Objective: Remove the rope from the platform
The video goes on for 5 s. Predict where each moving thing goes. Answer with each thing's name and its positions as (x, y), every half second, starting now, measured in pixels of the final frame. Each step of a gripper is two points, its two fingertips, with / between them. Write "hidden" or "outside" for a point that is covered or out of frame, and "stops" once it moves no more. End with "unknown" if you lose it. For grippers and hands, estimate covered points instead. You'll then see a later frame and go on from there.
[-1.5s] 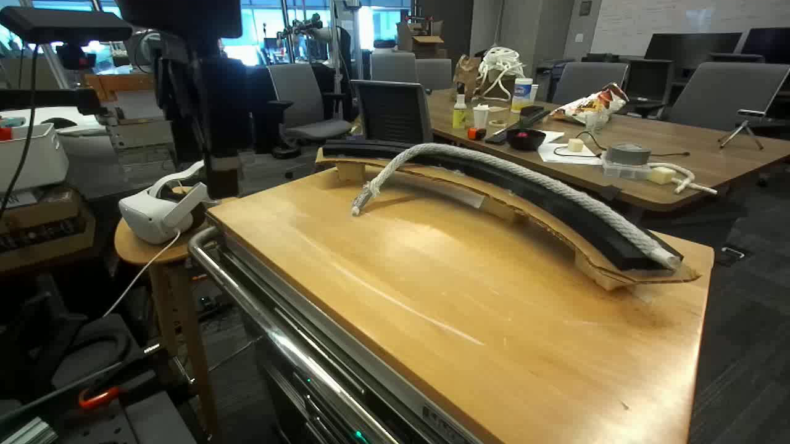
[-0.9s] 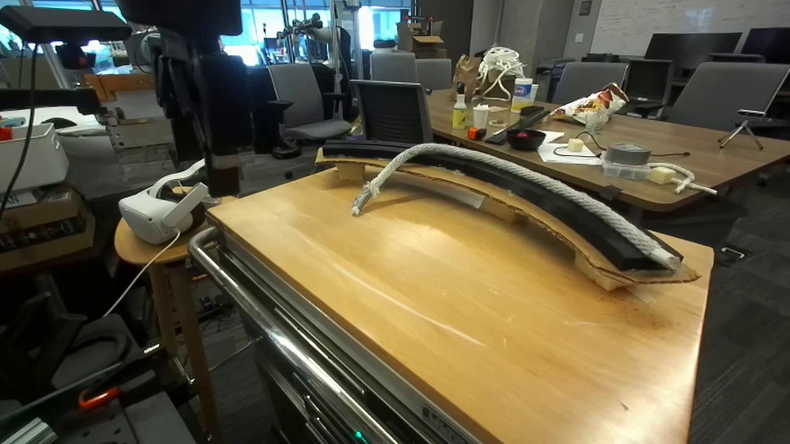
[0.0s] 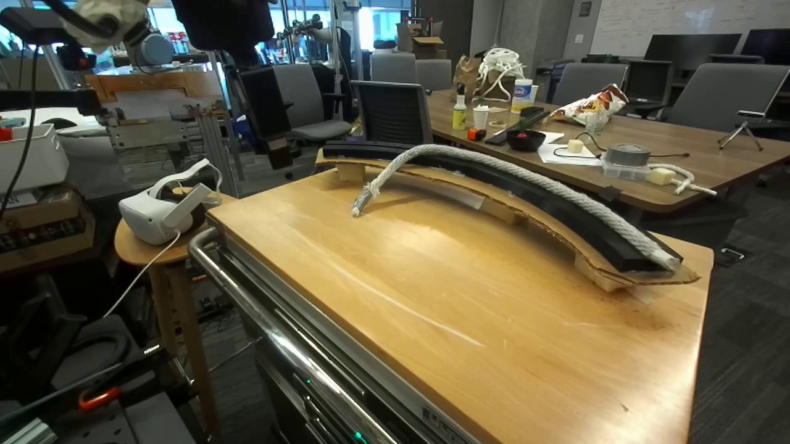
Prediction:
gripper: (283, 166)/(263, 138) (268, 184)/(248, 155) (260, 196)/(235, 175) (295, 174)/(272, 156) (295, 174)/(272, 156) (295, 174)/(272, 156) (295, 174)/(272, 156) (324, 171)/(296, 158) (366, 159)/(333, 149) (376, 165)/(340, 162) (385, 184)/(353, 176)

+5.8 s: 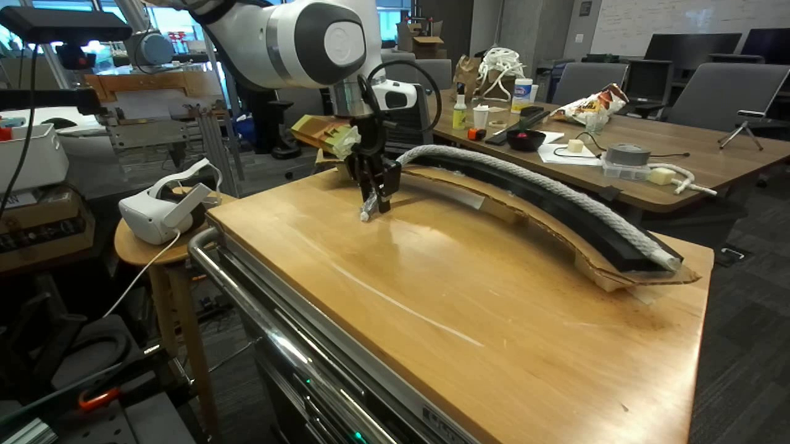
white rope: (517, 171) (516, 171) (502, 167) (489, 171) (481, 182) (473, 192) stops
gripper: (384, 211)/(368, 204) (380, 200)/(377, 199) (357, 179)/(356, 178) (294, 203)/(294, 201) (288, 138)/(288, 135) (290, 181)/(291, 172) (332, 193)/(342, 174) (340, 185)/(352, 165) (452, 104)/(458, 81) (454, 110)/(460, 87) (478, 103)/(483, 84)

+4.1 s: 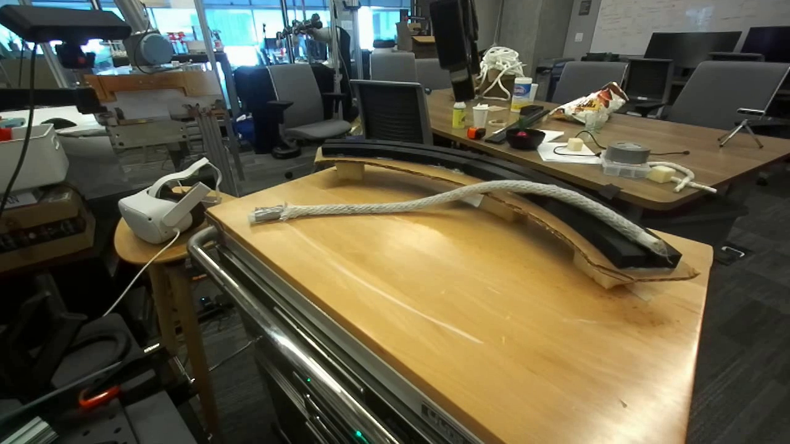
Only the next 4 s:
white rope: (470, 192) (470, 192) (470, 192) (470, 192) (470, 192) (470, 192) (472, 196) (451, 199) (422, 201)
gripper: (467, 102)/(473, 78) (453, 110)/(458, 87) (494, 109)/(499, 90) (548, 162)/(559, 140) (579, 199)/(597, 177) (579, 210)/(588, 201) (584, 207)/(588, 205) (562, 249)/(567, 248) (496, 239)/(507, 237)

